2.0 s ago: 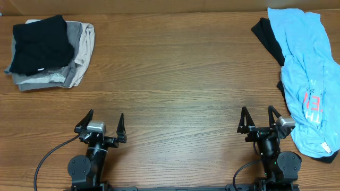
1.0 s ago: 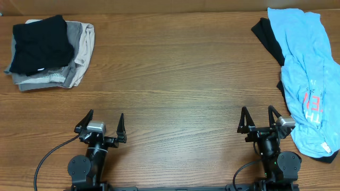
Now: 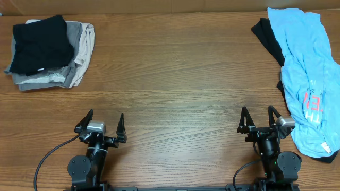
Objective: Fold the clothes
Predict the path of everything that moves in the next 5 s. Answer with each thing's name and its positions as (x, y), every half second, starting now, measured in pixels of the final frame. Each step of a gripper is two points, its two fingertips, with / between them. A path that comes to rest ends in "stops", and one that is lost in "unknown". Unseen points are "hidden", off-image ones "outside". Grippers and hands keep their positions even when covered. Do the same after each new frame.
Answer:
robot's left gripper: (93, 110)/(122, 114) (93, 110)/(122, 114) (93, 110)/(122, 114) (93, 111)/(122, 114) (93, 110)/(121, 113) (87, 102)/(117, 104) (74, 59)/(107, 62) (86, 44)/(114, 47) (99, 60)/(122, 60) (105, 54)/(127, 55) (105, 53)/(127, 54)
robot's right gripper: (244, 107)/(269, 107) (244, 107)/(269, 107) (244, 107)/(269, 107) (244, 107)/(269, 107) (244, 107)/(270, 105) (250, 105)/(278, 103) (261, 95)/(292, 93) (255, 67)/(285, 73) (239, 67)/(264, 74) (253, 52)/(279, 60) (279, 58)/(303, 67)

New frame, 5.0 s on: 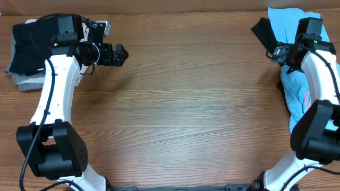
light blue t-shirt: (309, 80) (309, 80) (309, 80) (299, 74) (262, 70) (219, 79) (209, 84) (230, 72) (243, 65) stops
black garment: (301, 88) (301, 88) (301, 88) (301, 88) (299, 91) (297, 93) stops
robot's left gripper: (105, 53)/(127, 54) (104, 53)/(126, 54) (106, 51)/(124, 52) (104, 43)/(122, 45) (86, 44)/(105, 42) (63, 52)/(83, 47) (64, 52)/(83, 47) (91, 47)/(110, 46) (172, 50)/(188, 60) (211, 66)/(226, 69) (225, 76)/(239, 78)
robot's right gripper: (279, 58)/(303, 67) (279, 73)/(294, 78) (289, 78)/(289, 78) (279, 56)/(279, 56) (192, 60)/(192, 60) (125, 95)/(125, 95) (131, 92)/(131, 92) (260, 19)/(261, 19) (296, 26)/(296, 26) stops

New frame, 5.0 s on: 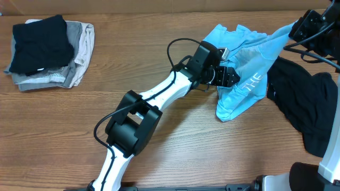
light blue t-shirt: (243, 65) (243, 66) (234, 59) (203, 27) (188, 39) (178, 61) (184, 42) (212, 3) (194, 31) (192, 55) (192, 64)
robot's left gripper: (225, 76)/(239, 78) (233, 89)/(233, 89) (174, 47)/(174, 47) outside outside outside outside outside outside (87, 16)/(87, 16) (67, 23)/(82, 22)
robot's right gripper: (295, 27)/(295, 28) (295, 29)/(295, 29) (296, 25)/(297, 25) outside outside outside outside outside (306, 13)/(306, 13) (222, 56)/(222, 56) (179, 110)/(179, 110)

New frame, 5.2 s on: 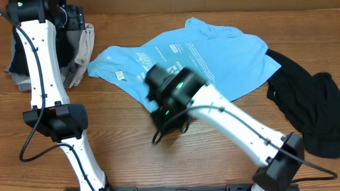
light blue t-shirt: (191, 67) (185, 76) (185, 76) (185, 76) (185, 76) (184, 76) (181, 79) (176, 82) (173, 84) stops
robot's left gripper: (59, 23)/(83, 21) (59, 24)/(86, 22) (110, 45)/(132, 45) (144, 72)/(161, 72) (143, 88)/(156, 88) (139, 92)/(139, 92) (121, 103)/(121, 103) (86, 128)/(100, 126) (77, 89)/(104, 83) (99, 64)/(126, 64) (101, 63)/(129, 64)
robot's right gripper: (164, 131)/(164, 131) (150, 156)/(168, 144) (211, 68)/(235, 74) (233, 59)/(257, 68) (232, 56)/(257, 66) (232, 56)/(257, 65) (232, 54)/(257, 63) (231, 53)/(256, 62) (235, 65)/(257, 75) (246, 79)/(259, 88) (250, 85)/(261, 92)

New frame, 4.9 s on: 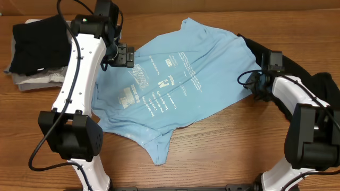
light blue t-shirt: (173, 84) (173, 84) (173, 85) (177, 92) (185, 96) (188, 98) (188, 98) (188, 98) (181, 92) (175, 86) (175, 86)
robot's left gripper: (101, 63)/(129, 64) (101, 63)/(129, 64) (101, 63)/(129, 64) (102, 64)/(129, 65) (105, 70)/(131, 71) (107, 52)/(131, 53) (118, 63)/(127, 63) (125, 75)/(125, 75) (119, 51)/(119, 51) (103, 46)/(125, 46) (104, 19)/(135, 21)
robot's right gripper: (249, 85)/(261, 93) (256, 84)/(262, 88) (261, 103)/(261, 103) (274, 122)/(275, 122) (292, 128)/(292, 128) (278, 115)/(299, 137) (267, 100)/(287, 119) (267, 99)/(286, 117) (265, 93)/(283, 109) (264, 82)/(283, 98) (267, 80)/(288, 98)

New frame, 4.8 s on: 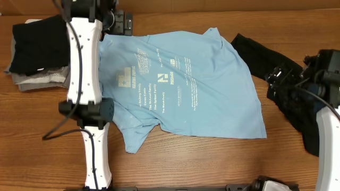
robot's left gripper: (101, 28)/(129, 29) (102, 20)/(136, 22) (104, 76)/(134, 75) (116, 112)/(137, 111) (129, 126)/(145, 129) (131, 130)/(139, 131) (132, 124)/(140, 126) (133, 129)/(137, 130) (133, 134)/(136, 134) (132, 139)/(132, 139) (132, 142)/(133, 142)
robot's right gripper: (266, 75)/(286, 93) (269, 91)/(291, 109) (267, 94)/(290, 112) (264, 91)/(286, 109) (263, 90)/(286, 107) (263, 89)/(286, 106) (263, 90)/(286, 106) (263, 90)/(286, 106) (263, 90)/(286, 106) (262, 91)/(286, 106) (262, 88)/(285, 104)

